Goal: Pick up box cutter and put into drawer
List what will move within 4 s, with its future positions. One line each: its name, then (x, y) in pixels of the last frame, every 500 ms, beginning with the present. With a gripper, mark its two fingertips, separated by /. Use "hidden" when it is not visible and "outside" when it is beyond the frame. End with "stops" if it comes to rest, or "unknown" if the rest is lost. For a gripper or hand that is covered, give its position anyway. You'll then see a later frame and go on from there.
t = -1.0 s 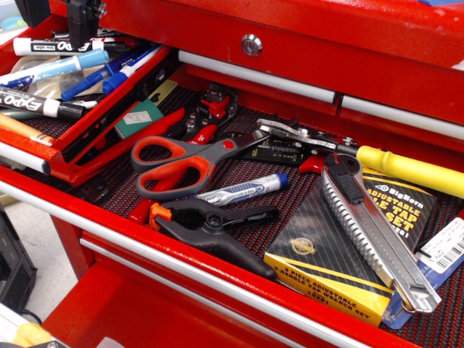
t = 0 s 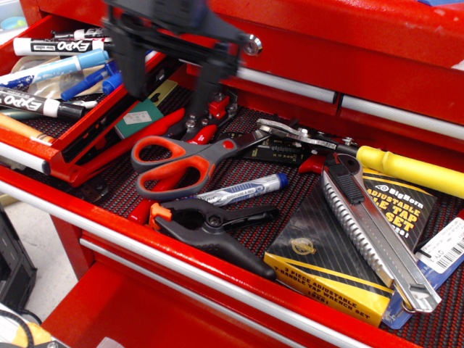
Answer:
silver box cutter: (376, 229) (376, 229) (376, 229) (376, 229) (376, 229) (366, 233) (362, 233) (311, 181) (186, 81)
black robot gripper: (135, 96)/(194, 117) (283, 157)/(353, 171) (352, 199)/(423, 206) (330, 193)/(393, 200) (330, 209)/(392, 210) (312, 222)/(370, 220) (323, 233)/(368, 226) (281, 189)/(326, 180) (158, 94)/(207, 91)

